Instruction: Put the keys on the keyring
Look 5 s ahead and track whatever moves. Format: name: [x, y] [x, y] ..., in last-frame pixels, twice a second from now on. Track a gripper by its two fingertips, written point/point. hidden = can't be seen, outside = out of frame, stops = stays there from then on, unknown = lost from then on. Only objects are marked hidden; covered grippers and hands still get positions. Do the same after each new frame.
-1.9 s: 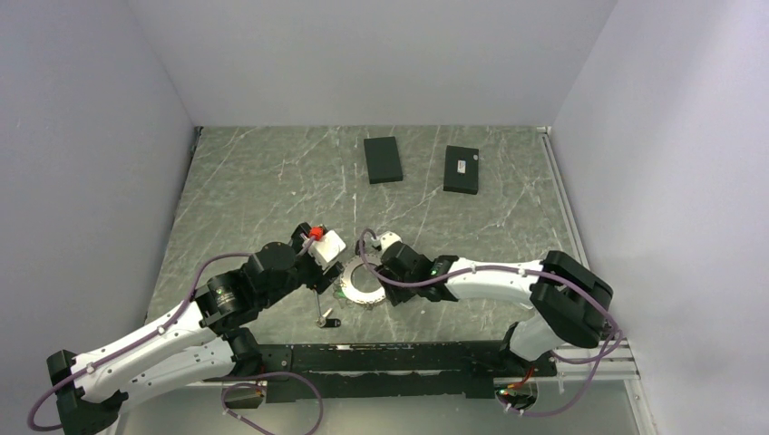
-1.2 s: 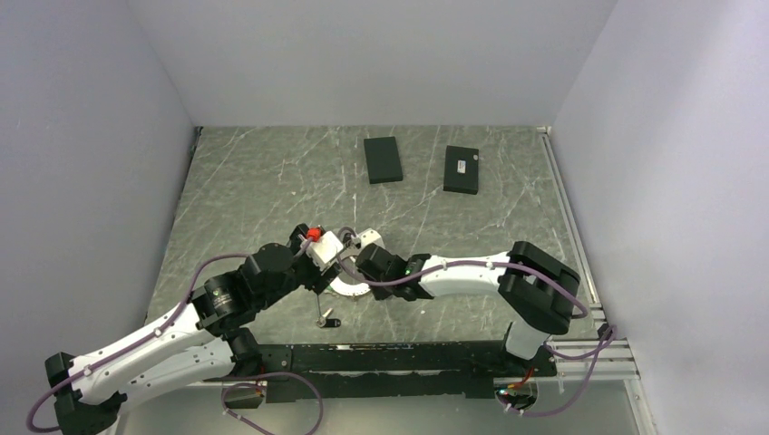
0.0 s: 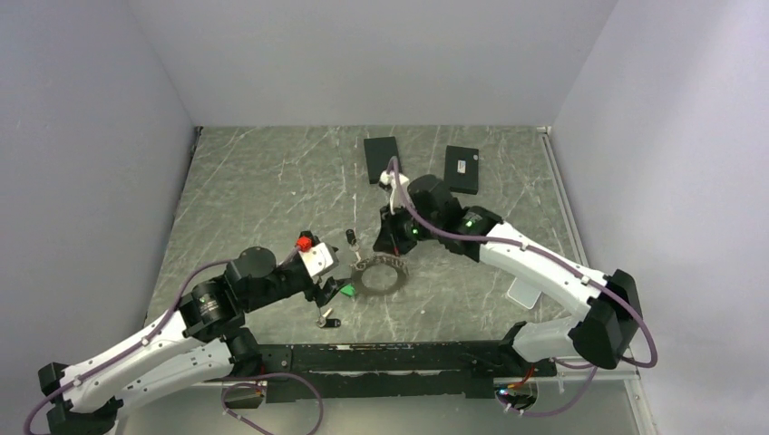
large metal keyring disc: [380, 276] [387, 299] [387, 299] [387, 298] [387, 298] [387, 298] [386, 295] [387, 277] [389, 279] [395, 261] [393, 256]
green-headed key: [347, 291] [348, 299] [347, 297] [347, 297] [347, 297] [347, 297] [346, 297] [350, 291] [383, 315] [397, 292] [397, 282]
robot's left gripper: [338, 250]/[352, 278] [353, 249]/[366, 275] [321, 240]/[339, 265] [322, 249]/[338, 273] [322, 249]/[338, 274] [322, 249]/[338, 274] [322, 249]/[338, 275] [322, 250]/[338, 275] [336, 245]/[352, 270] [371, 239]/[383, 262] [358, 248]/[365, 278]
robot's right gripper: [374, 248]/[374, 248] [383, 251]/[388, 249] [402, 268]/[413, 267] [397, 264]/[403, 264] [393, 262]/[403, 262] [397, 266]/[401, 265] [396, 261]/[397, 261] [395, 244]/[395, 244] [391, 250]/[391, 250] [399, 242]/[399, 241] [402, 230]/[402, 230]

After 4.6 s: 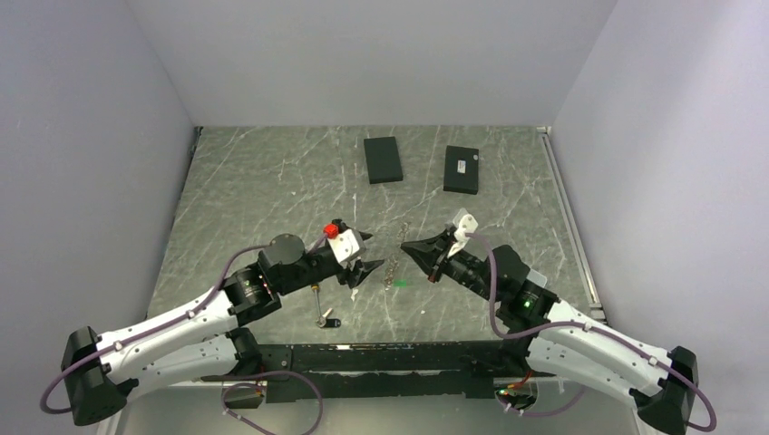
large metal keyring disc: [396, 256] [392, 256] [387, 256] [384, 258] [376, 266] [367, 266] [372, 272] [362, 274] [371, 275] [354, 270] [364, 269]
green-headed key: [400, 284] [396, 281] [392, 278] [390, 279] [381, 297] [366, 297] [324, 306] [358, 300] [349, 313] hidden hidden
robot's left gripper: [372, 236]/[383, 260] [356, 250]/[363, 278] [377, 245]/[380, 258] [385, 247]/[385, 247] [387, 243]/[387, 243] [380, 243]/[380, 243] [373, 250]/[373, 250] [365, 252]/[365, 252] [368, 252]/[368, 252] [373, 251]/[373, 251] [374, 248]/[374, 248]
robot's right gripper: [402, 243]/[402, 243] [401, 230]/[401, 229] [387, 245]/[387, 245] [386, 246]/[386, 246] [386, 247]/[388, 235] [385, 252]/[388, 235] [380, 264]/[380, 256] [382, 266]/[382, 252] [389, 260]/[390, 243] [377, 272]/[375, 260] [374, 266]/[374, 259]

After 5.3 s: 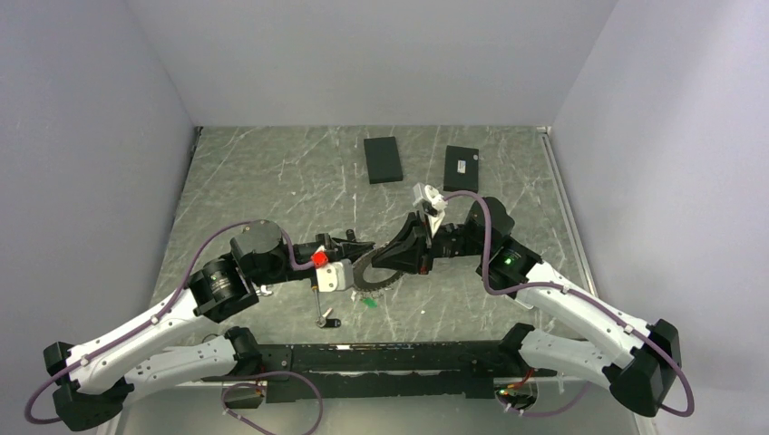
large metal keyring disc: [377, 269] [377, 271] [365, 264] [365, 262] [369, 267] [374, 273] [363, 274] [365, 278] [370, 278] [375, 273] [378, 283]
green-headed key: [369, 302] [374, 307] hidden hidden hidden [389, 315] hidden [361, 324] [385, 322] [375, 309] [372, 311]
robot's left gripper: [375, 246]/[375, 246] [375, 247]/[375, 247] [370, 248]/[370, 248] [370, 251]/[370, 251] [371, 252]/[371, 252] [372, 253]/[372, 253] [372, 253]/[372, 253] [370, 254]/[370, 254] [359, 231]/[365, 275] [347, 254]/[349, 287] [352, 270]/[354, 292]
robot's right gripper: [372, 261]/[372, 258] [371, 256]/[371, 255] [375, 274]/[373, 252] [378, 271]/[376, 250] [374, 265]/[372, 251] [373, 258]/[372, 254] [372, 260]/[372, 254] [369, 256]/[369, 256] [370, 257]/[370, 256] [379, 248]/[379, 248] [383, 271]/[383, 270]

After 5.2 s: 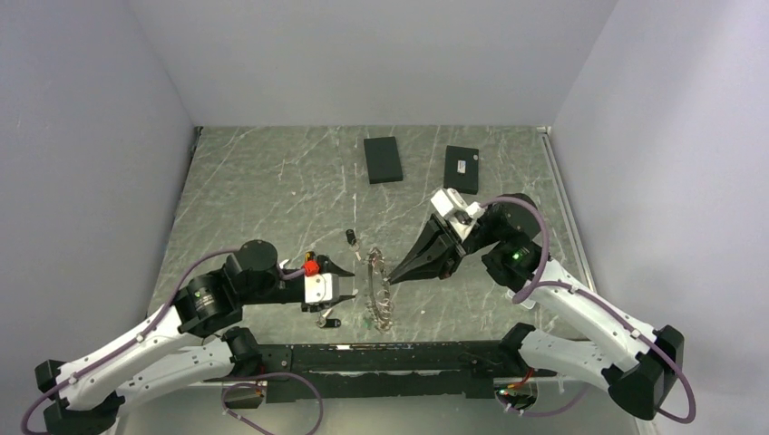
large metal keyring disc: [379, 290] [378, 286] [379, 279] [389, 263] stops
green-headed key: [374, 315] [386, 314] [391, 309] [375, 292] [383, 304] [388, 299] [390, 305] [386, 306] [380, 309] [383, 302] [382, 299]
robot's left gripper: [354, 276]/[355, 295] [347, 277]/[350, 298] [342, 270]/[352, 280] [319, 298]/[327, 299] [307, 316]/[314, 315] [313, 315]/[318, 314] [315, 315]/[318, 315] [315, 317]/[318, 317] [317, 317]/[320, 317] [321, 314]/[321, 314] [329, 286]/[329, 286]
robot's right gripper: [388, 278]/[388, 278] [391, 286]/[391, 285] [385, 264]/[385, 264] [395, 247]/[395, 246] stops

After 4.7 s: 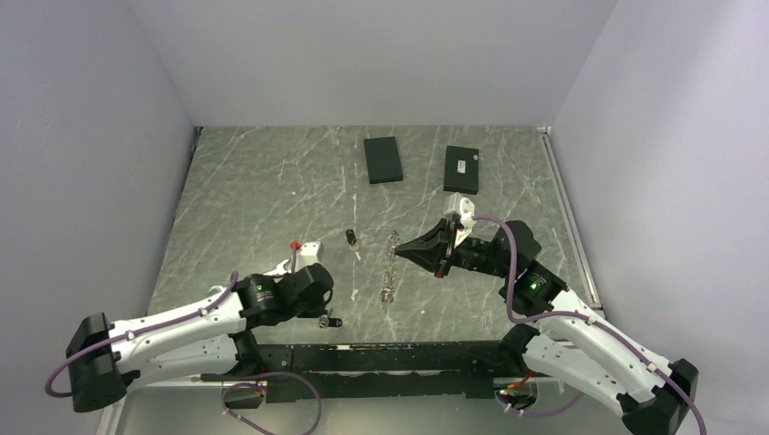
large metal keyring disc: [390, 267] [388, 264] [386, 264] [387, 258] [388, 259] [388, 261] [388, 261] [388, 261] [386, 264] [377, 287] [371, 303]
green-headed key: [386, 304] [378, 294] [378, 296] [374, 285] [379, 287] [381, 290] [380, 293] [380, 289] [376, 293] [370, 317] [372, 338]
black-headed key: [330, 321] [330, 321] [330, 321] [330, 321] [330, 321] [330, 321] [333, 317] [338, 300] [342, 280] [347, 272] [357, 275]
robot's left gripper: [323, 303]/[323, 303] [340, 271]/[340, 271] [308, 285]/[328, 289] [306, 320]/[319, 316] [313, 319]/[321, 316] [317, 319]/[321, 318] [321, 316]/[321, 316] [335, 292]/[335, 292] [348, 280]/[348, 280] [355, 271]/[355, 271] [356, 269]/[356, 269]
robot's right gripper: [396, 248]/[396, 248] [395, 243]/[395, 243] [393, 243]/[393, 243] [393, 243]/[393, 242] [393, 243]/[393, 242] [393, 243]/[393, 242] [393, 243]/[393, 242] [393, 243]/[393, 242] [390, 248]/[390, 247] [381, 271]/[381, 270] [371, 287]/[371, 287]

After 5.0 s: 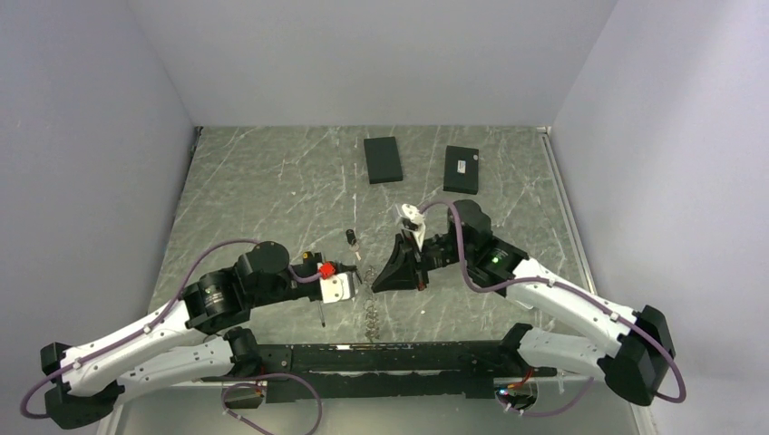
large metal keyring disc: [371, 303] [370, 311] [366, 305] [361, 301] [359, 297] [359, 293] [358, 291] [355, 292] stops
green-headed key: [371, 338] [389, 345] [382, 342] [365, 337] [365, 324] [363, 316] [357, 316] [351, 322] stops
black-headed key: [357, 275] [348, 284] [345, 288] [351, 288] [352, 284] stops
robot's left gripper: [355, 268]/[355, 268] [349, 279]/[349, 279] [347, 287]/[347, 287] [351, 288]/[351, 288] [353, 280]/[353, 280] stops
robot's right gripper: [372, 287]/[372, 287] [371, 297]/[371, 296] [367, 292]/[366, 292] [362, 277]/[362, 277] [363, 278]/[364, 278] [363, 273]/[363, 273] [363, 272]/[363, 272] [362, 274]/[362, 274] [360, 277]/[360, 277] stops

